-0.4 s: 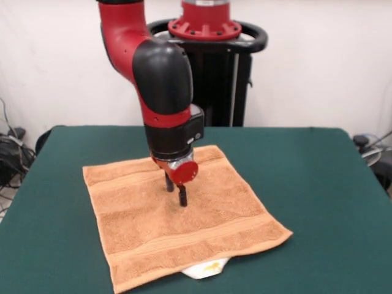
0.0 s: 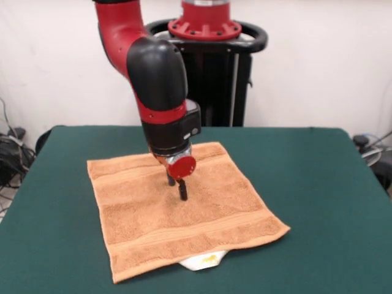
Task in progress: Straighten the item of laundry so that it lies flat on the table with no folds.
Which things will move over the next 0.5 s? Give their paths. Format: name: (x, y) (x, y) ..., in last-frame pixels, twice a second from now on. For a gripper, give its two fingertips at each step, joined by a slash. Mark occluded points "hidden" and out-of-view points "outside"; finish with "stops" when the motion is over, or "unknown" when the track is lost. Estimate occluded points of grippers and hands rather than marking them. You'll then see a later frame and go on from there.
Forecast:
orange towel: (177, 208) (179, 198)
gripper: (185, 194)/(176, 184) (187, 186)/(179, 177)

